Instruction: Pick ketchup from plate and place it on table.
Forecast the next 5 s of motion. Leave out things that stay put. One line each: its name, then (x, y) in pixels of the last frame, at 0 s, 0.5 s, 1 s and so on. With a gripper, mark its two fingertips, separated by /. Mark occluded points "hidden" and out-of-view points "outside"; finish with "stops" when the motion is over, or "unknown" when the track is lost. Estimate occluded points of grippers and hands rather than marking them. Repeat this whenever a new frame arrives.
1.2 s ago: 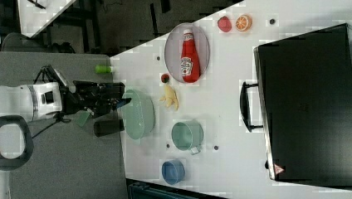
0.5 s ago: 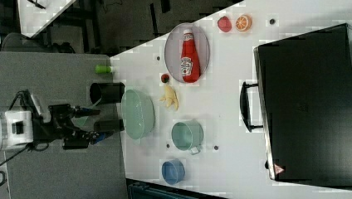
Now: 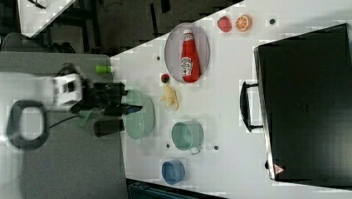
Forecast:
red ketchup bottle: (190, 57) (190, 57) (190, 57) (190, 57) (190, 57) (181, 56) (170, 54) (163, 58) (165, 78) (169, 97) (196, 106)
black robot gripper: (142, 108)/(128, 93) (160, 90)/(146, 81) (179, 73)/(163, 69) (191, 65)/(174, 64) (198, 63)/(182, 63) (191, 62)/(175, 62) (181, 60)/(165, 60) (174, 66)/(158, 64) (176, 88)/(159, 84) (180, 109)/(162, 104) (198, 115)/(181, 108)

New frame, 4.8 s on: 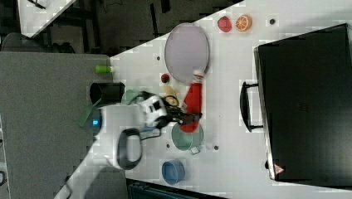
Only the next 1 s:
red ketchup bottle: (193, 104) (201, 109) (209, 114)
black robot gripper: (202, 115)/(184, 110) (192, 113)/(175, 105) (182, 111)/(166, 100)

